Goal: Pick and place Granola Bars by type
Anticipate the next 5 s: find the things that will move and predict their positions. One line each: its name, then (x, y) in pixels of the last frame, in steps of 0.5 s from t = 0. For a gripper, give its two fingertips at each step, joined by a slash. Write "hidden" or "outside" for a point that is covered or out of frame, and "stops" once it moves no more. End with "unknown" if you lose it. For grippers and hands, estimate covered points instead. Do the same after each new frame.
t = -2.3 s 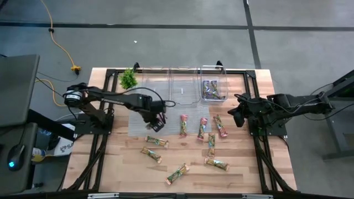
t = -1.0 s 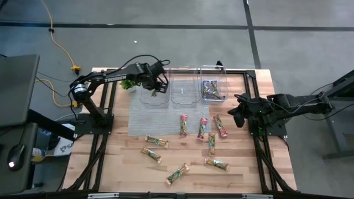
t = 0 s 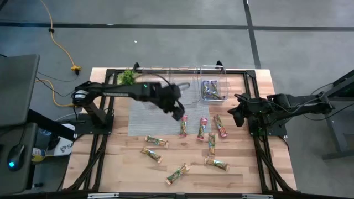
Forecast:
pink granola bar: (184, 125) (184, 125) (184, 125) (183, 125) (182, 125) (182, 125) (182, 125) (182, 125) (183, 125) (184, 125) (183, 118)
robot's left gripper: (176, 110)/(182, 114) (178, 118)/(184, 121) (181, 118)/(188, 121) (182, 122)/(190, 123) (182, 124)/(189, 125) (183, 118)/(191, 119) (180, 122)/(187, 123) (178, 122)/(185, 123) (182, 123)/(188, 125) (182, 125)/(186, 126) (185, 120)/(186, 121)
robot's right gripper: (227, 112)/(227, 112) (227, 112)/(227, 112) (227, 116)/(227, 116) (228, 121)/(228, 121) stops

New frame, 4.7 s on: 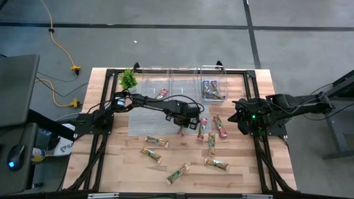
pink granola bar: (184, 125) (182, 112) (165, 93) (162, 87) (165, 88) stops
robot's left gripper: (182, 126)/(184, 126) (183, 109)/(185, 110) (160, 82)/(162, 83) (159, 83)/(163, 85) (167, 89)/(174, 92) (191, 112)/(198, 113) (196, 122)/(203, 124) (199, 125)/(205, 126) (200, 124)/(206, 126) (162, 91)/(170, 94) (132, 108)/(139, 109)

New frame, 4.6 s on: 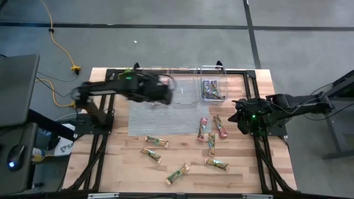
pink granola bar: (202, 129) (202, 129) (202, 129) (202, 129) (202, 129) (202, 129) (201, 129) (200, 128) (184, 101) (168, 82) (155, 88)
robot's left gripper: (155, 90)/(163, 93) (135, 113)/(141, 113) (139, 121)/(142, 122) (139, 122)/(142, 124) (134, 119)/(137, 121) (127, 114)/(129, 116) stops
robot's right gripper: (228, 121)/(228, 121) (227, 121)/(227, 121) (214, 119)/(214, 119) (205, 126)/(208, 125) (202, 128)/(208, 127) (200, 130)/(205, 129) (193, 131)/(199, 130) (196, 131)/(199, 130) (184, 113)/(185, 113) (164, 84)/(165, 83) (157, 89)/(159, 88)

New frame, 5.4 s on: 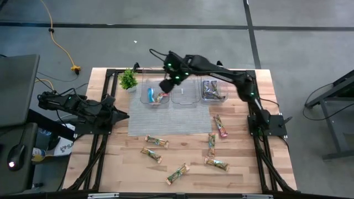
pink granola bar: (220, 125) (220, 125) (220, 125) (220, 125) (218, 125) (217, 124) (217, 124) (217, 124) (214, 123) (195, 104) (171, 83)
robot's right gripper: (165, 87)/(168, 84) (204, 103)/(209, 99) (216, 125)/(221, 123) (216, 127)/(221, 126) (211, 123)/(217, 122) (216, 122)/(222, 120) (215, 124)/(220, 122) (212, 125)/(217, 123) (213, 125)/(216, 124) (193, 113)/(194, 112) (166, 81)/(168, 80)

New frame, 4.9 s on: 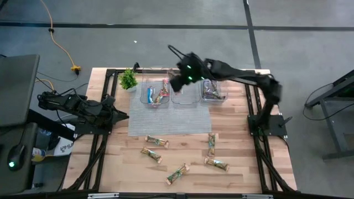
pink granola bar: (174, 82) (157, 87) stops
green and tan granola bar: (211, 145) (211, 145) (211, 145) (211, 145) (211, 145) (211, 145) (211, 145) (211, 145) (210, 146) (211, 146) (206, 123)
robot's right gripper: (171, 82)/(173, 81) (157, 87)/(159, 86) (156, 86)/(159, 83) (175, 111)/(177, 106) (196, 133)/(201, 128) (209, 139)/(215, 137) (210, 144)/(216, 143) (207, 147)/(213, 145) (206, 148)/(211, 147) (206, 149)/(212, 148) (202, 147)/(204, 146)

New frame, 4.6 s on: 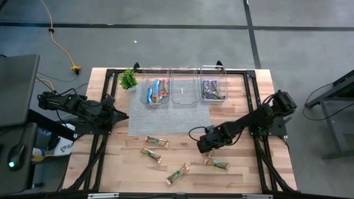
green and tan granola bar: (211, 146) (204, 117) (197, 87) (191, 79) (184, 86) (179, 91) stops
robot's right gripper: (207, 149)/(212, 147) (198, 143)/(200, 142) (190, 91)/(191, 91) (186, 83)/(187, 83) (184, 86)/(187, 84) (172, 104)/(174, 100) (166, 127)/(166, 122) (160, 133)/(160, 128) (159, 144)/(160, 139) (155, 144)/(155, 137) (155, 143)/(156, 135)

